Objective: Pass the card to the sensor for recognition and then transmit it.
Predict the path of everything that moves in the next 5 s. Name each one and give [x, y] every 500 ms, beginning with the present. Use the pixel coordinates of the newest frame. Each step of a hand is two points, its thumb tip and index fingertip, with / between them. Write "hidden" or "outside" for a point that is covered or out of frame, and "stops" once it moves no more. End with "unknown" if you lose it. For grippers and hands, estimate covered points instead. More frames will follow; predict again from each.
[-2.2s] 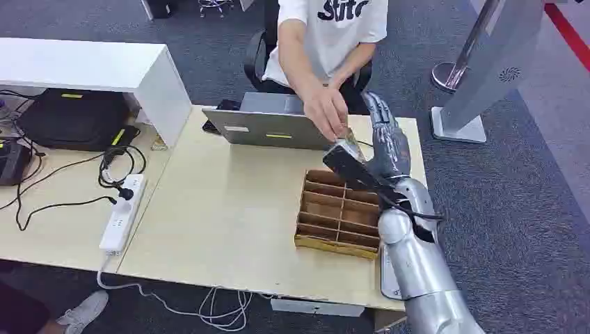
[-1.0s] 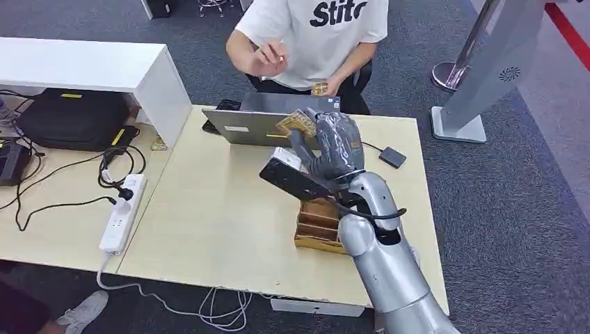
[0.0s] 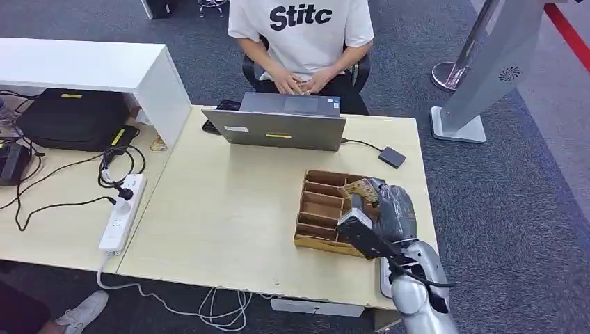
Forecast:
yellow-brown printed card: [361, 190] [389, 193] [413, 196] [416, 200] [408, 207] [408, 215] [406, 228] [407, 234] [397, 213] [352, 153] [306, 123]
robot hand: [356, 196]/[368, 181] [385, 197]/[400, 183] [410, 199]/[426, 186] [412, 204]/[425, 189] [404, 212]/[413, 195] [405, 221]/[411, 204] [403, 235]/[406, 218] [403, 241]/[405, 223] [393, 219]/[399, 201] [349, 160]/[362, 139] [303, 134]/[311, 110]
human hand on the left: [301, 81]/[300, 92] [301, 82]/[300, 92] [301, 82]/[299, 92] [301, 82]/[299, 92] [302, 82]/[299, 92] [302, 81]/[300, 92] [303, 81]/[301, 92] [303, 80]/[301, 91] [303, 77]/[306, 90] [309, 53]/[305, 62] [302, 90]/[294, 106]
human hand on the right: [305, 86]/[307, 93] [308, 86]/[309, 94] [309, 86]/[311, 94] [308, 88]/[311, 94] [309, 88]/[311, 94] [310, 88]/[311, 94] [311, 88]/[312, 94] [308, 87]/[309, 93] [307, 81]/[308, 90] [318, 86]/[312, 91] [324, 80]/[318, 85]

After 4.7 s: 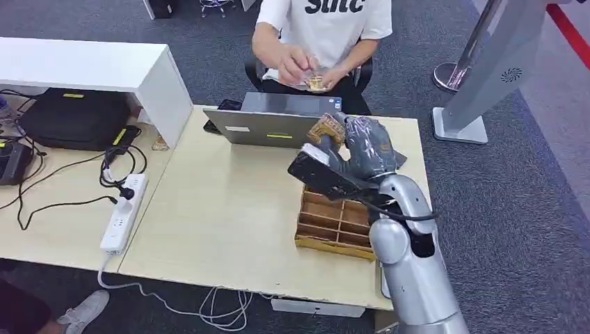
yellow-brown printed card: [326, 130] [292, 118] [275, 100] [365, 201] hidden hidden hidden hidden hidden hidden hidden
robot hand: [325, 137]/[336, 115] [289, 131]/[294, 106] [273, 140]/[277, 87] [261, 196]/[264, 122] [263, 228]/[263, 154] [271, 240]/[270, 172] [304, 242]/[304, 179] [328, 256]/[327, 195] [339, 263]/[333, 206] [346, 266]/[339, 211] [349, 266]/[344, 213]
human hand on the left: [314, 65]/[306, 77] [293, 106]/[286, 125] [273, 87]/[270, 99] [371, 191]/[360, 200] [372, 233]/[362, 241] [351, 93]/[350, 102] [314, 72]/[312, 84] [312, 74]/[309, 88] [309, 75]/[307, 88] [308, 75]/[306, 87] [291, 80]/[287, 93]
human hand on the right: [320, 85]/[311, 90] [327, 77]/[323, 82] [340, 85]/[333, 88] [347, 88]/[345, 94] [349, 89]/[346, 94] [345, 88]/[335, 91] [314, 79]/[311, 87] [310, 79]/[309, 89] stops

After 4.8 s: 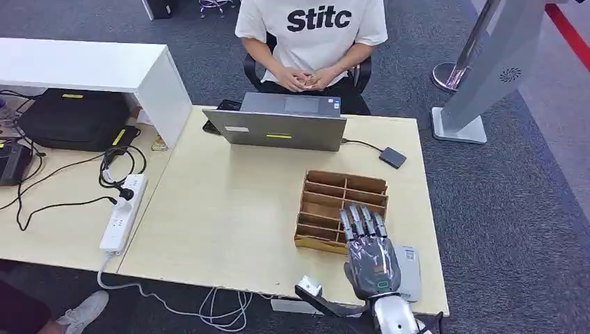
robot hand: [347, 264]/[342, 210] [353, 269]/[347, 217] [359, 275]/[353, 223] [361, 274]/[357, 221] [362, 271]/[361, 218] [363, 269]/[365, 214] [359, 270]/[363, 217] [357, 272]/[363, 219] [356, 275]/[363, 223] stops
human hand on the left: [309, 75]/[307, 87] [265, 88]/[258, 103] [221, 102]/[208, 119] [210, 106]/[197, 124] [207, 108]/[196, 126] [205, 110]/[195, 127] [205, 107]/[195, 125] [294, 72]/[292, 82] [298, 80]/[300, 91] stops
human hand on the right: [307, 81]/[306, 89] [304, 80]/[304, 89] [302, 80]/[301, 89] [288, 57]/[286, 64] [272, 28]/[269, 33] [255, 0]/[251, 3] [250, 6]/[242, 14] [294, 75]/[293, 83] [295, 80]/[297, 89] stops

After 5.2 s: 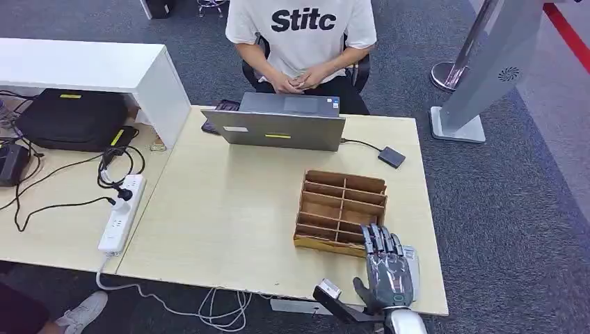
yellow-brown printed card: hidden hidden hidden hidden hidden hidden [366, 246] [368, 245] [377, 225] [379, 180] [371, 120]
robot hand: [355, 279]/[363, 227] [354, 276]/[364, 226] [355, 272]/[365, 221] [355, 269]/[365, 215] [355, 268]/[365, 215] [357, 263]/[366, 223] [364, 254]/[368, 235] [369, 249]/[371, 237] [379, 228]/[383, 218] [381, 184]/[382, 173] [372, 127]/[372, 116]
human hand on the left: [299, 81]/[302, 91] [299, 81]/[302, 92] [299, 81]/[302, 93] [299, 81]/[302, 93] [299, 81]/[302, 93] [299, 81]/[303, 93] [299, 81]/[303, 93] [299, 81]/[303, 93] [299, 81]/[303, 93] [299, 74]/[303, 86] [307, 62]/[308, 71]

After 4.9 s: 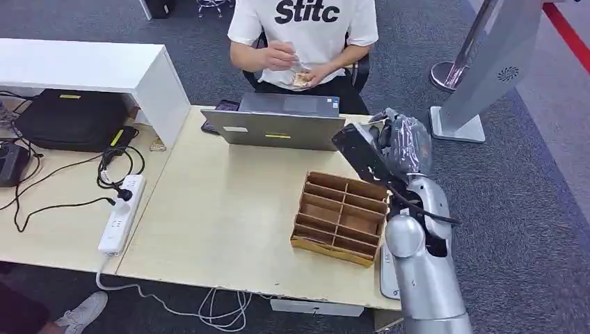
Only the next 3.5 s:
yellow-brown printed card: [374, 123] [360, 110] [321, 64] [304, 83] [301, 81] [299, 72] [301, 71] [303, 77]
robot hand: [373, 129]/[373, 118] [367, 118]/[366, 108] [354, 91]/[371, 66] [329, 201]/[374, 140] [404, 238]/[469, 191] [530, 263]/[589, 258] outside outside
human hand on the left: [295, 51]/[298, 60] [355, 105]/[348, 117] [319, 58]/[317, 67] [304, 77]/[298, 87] [304, 76]/[299, 90] [301, 65]/[301, 87] [304, 65]/[303, 86] [301, 73]/[298, 84]
human hand on the right: [302, 77]/[295, 87] [312, 84]/[304, 92] [315, 84]/[308, 92] [305, 86]/[303, 93] [303, 82]/[303, 91] [301, 75]/[302, 86] [302, 74]/[303, 86] [309, 77]/[302, 89]

